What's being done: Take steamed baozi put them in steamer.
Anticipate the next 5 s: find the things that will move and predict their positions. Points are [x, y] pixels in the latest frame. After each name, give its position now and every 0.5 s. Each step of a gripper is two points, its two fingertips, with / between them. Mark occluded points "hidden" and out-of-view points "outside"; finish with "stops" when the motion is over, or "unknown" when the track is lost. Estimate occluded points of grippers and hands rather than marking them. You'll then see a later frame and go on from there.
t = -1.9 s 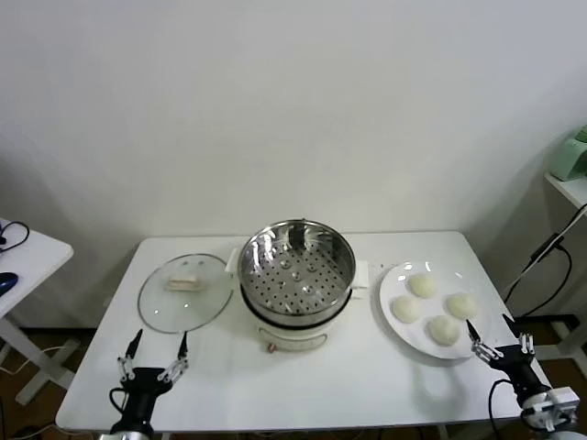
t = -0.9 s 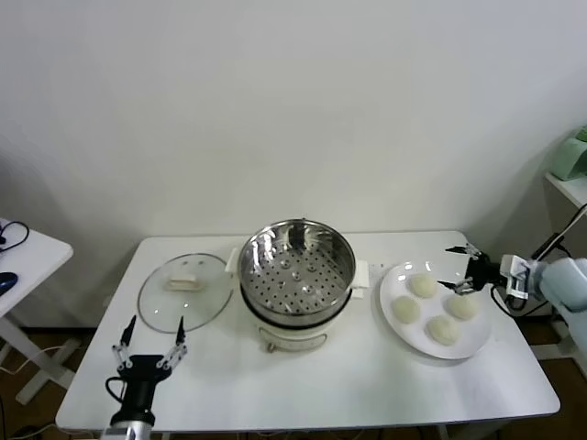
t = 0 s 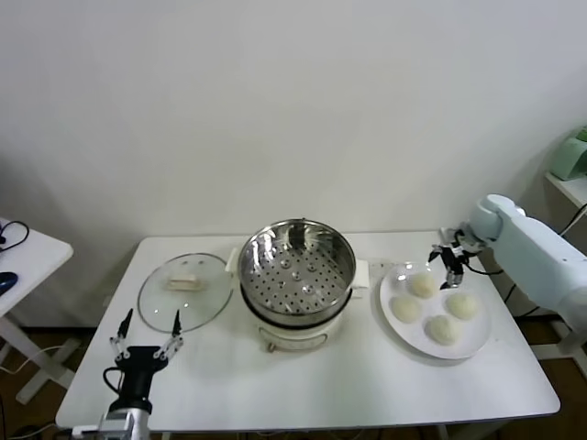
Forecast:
white baozi: [423, 285] [423, 285] [422, 284] [422, 284] [421, 281] [412, 257] [379, 223] [330, 224] [306, 241] [301, 249] [299, 252]
robot's right gripper: [427, 264]/[437, 292] [420, 271]/[430, 298] [418, 271]/[427, 298] [417, 273]/[426, 298] [417, 273]/[424, 296] [408, 249]/[417, 271] [366, 203]/[384, 224] [308, 224]/[336, 233] [286, 248]/[313, 250] [285, 254]/[312, 255] [280, 252]/[312, 254]

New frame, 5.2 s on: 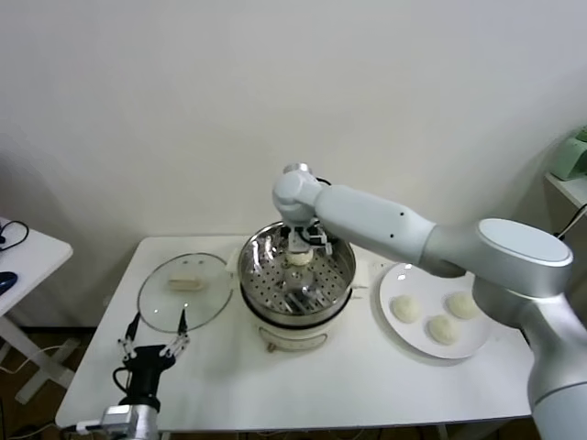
white baozi: [405, 309] [405, 309] [405, 309] [405, 309] [405, 309] [405, 309] [404, 305] [394, 276] [355, 229] [312, 227] [287, 251]
robot's right gripper: [284, 248]/[317, 249] [321, 234]/[354, 247] [387, 241]/[405, 270] [404, 273]/[415, 303] [401, 292]/[411, 321] [399, 296]/[408, 324] [400, 300]/[407, 323] [391, 266]/[395, 289] [352, 210]/[354, 232] [304, 218]/[307, 241] [279, 253]/[282, 276]

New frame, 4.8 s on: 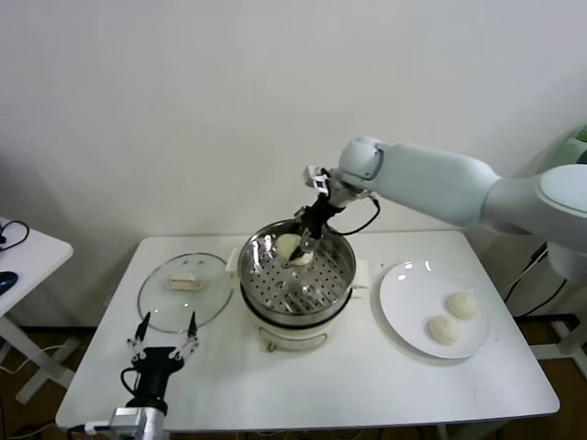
white baozi: [290, 247] [284, 258] [277, 269] [272, 278] stops
robot's left gripper: [147, 316]/[190, 315] [148, 316]/[191, 315] [149, 318]/[192, 317] [149, 320]/[192, 319] [147, 320]/[190, 319] [145, 320]/[187, 319] [140, 315]/[183, 313] [137, 318]/[182, 316] [137, 323]/[181, 321] stops
robot's right gripper: [285, 240]/[288, 264] [273, 263]/[277, 287] [271, 267]/[274, 291] [269, 265]/[274, 294] [280, 250]/[287, 280] [342, 231]/[355, 261] [421, 263]/[436, 295] [438, 298]/[454, 330] [436, 313]/[451, 345] [433, 315]/[448, 346] [434, 318]/[446, 344]

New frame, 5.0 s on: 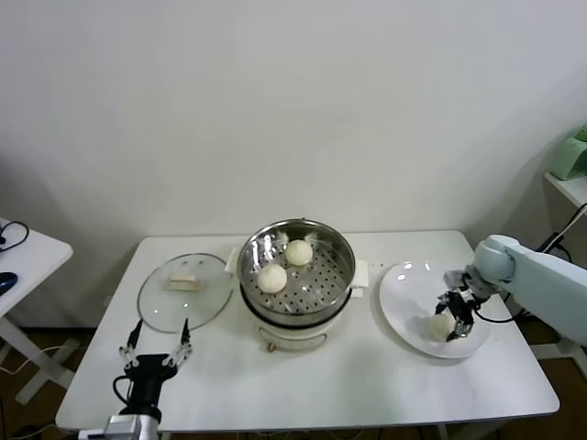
white baozi: [444, 327] [431, 303] [401, 251] [359, 238] [320, 263] [303, 287] [299, 301] [302, 301] stops
robot's left gripper: [139, 323]/[183, 321] [139, 322]/[183, 320] [141, 321]/[185, 319] [143, 323]/[186, 321] [145, 327]/[188, 325] [156, 326]/[199, 326] [157, 326]/[199, 326] [158, 323]/[200, 324] [160, 322]/[203, 322] [160, 323]/[202, 323] [161, 317]/[203, 319]
robot's right gripper: [434, 317]/[446, 343] [422, 302]/[433, 327] [393, 242]/[414, 262] [343, 235]/[372, 242] [298, 268]/[327, 268] [287, 295]/[317, 292] [283, 308]/[312, 305] [286, 308]/[315, 305] [288, 308]/[320, 305] [286, 296]/[323, 294] [327, 251]/[361, 270]

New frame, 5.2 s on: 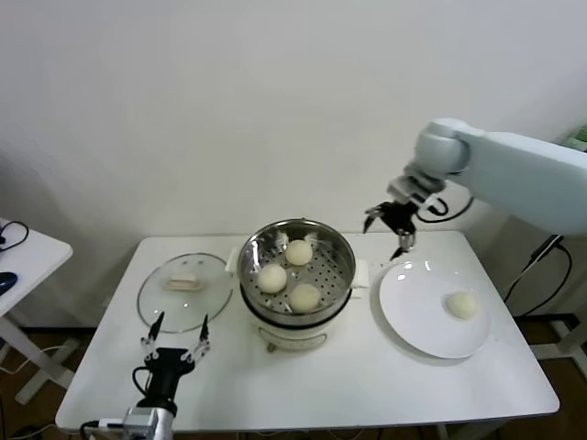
white baozi: [461, 305] [461, 305] [461, 305] [461, 305] [461, 305] [460, 302] [440, 272] [392, 230] [354, 227] [343, 246] [332, 264]
robot's left gripper: [161, 316]/[203, 318] [159, 320]/[201, 322] [152, 321]/[195, 322] [149, 326]/[192, 327] [148, 328]/[191, 329] [148, 328]/[191, 329] [151, 327]/[194, 328] [157, 322]/[200, 324] [155, 314]/[199, 315] stops
robot's right gripper: [355, 238]/[383, 265] [430, 251]/[445, 282] [455, 277]/[468, 308] [458, 288]/[470, 318] [458, 291]/[468, 320] [456, 296]/[464, 319] [447, 275]/[453, 297] [395, 216]/[396, 238] [347, 222]/[350, 244] [324, 249]/[328, 271] [326, 261]/[330, 283]

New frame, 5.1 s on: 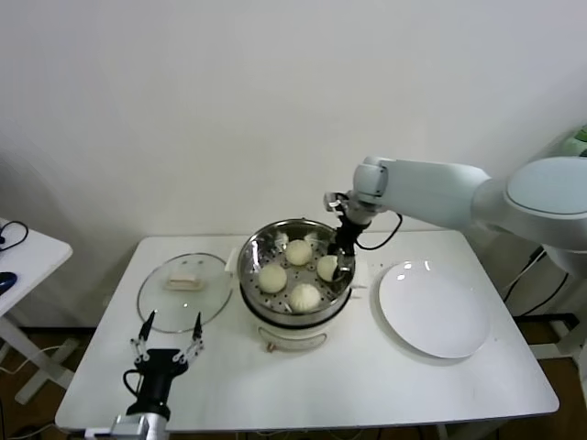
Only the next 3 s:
robot's left gripper: [151, 315]/[195, 315] [151, 314]/[195, 315] [154, 311]/[198, 312] [149, 303]/[193, 304] [144, 298]/[188, 300] [146, 298]/[190, 300] [151, 300]/[196, 303]
robot's right gripper: [327, 261]/[331, 282] [324, 256]/[330, 283] [323, 246]/[330, 274] [326, 215]/[330, 244] [343, 200]/[339, 232] [366, 200]/[348, 228] [402, 230]/[372, 246]

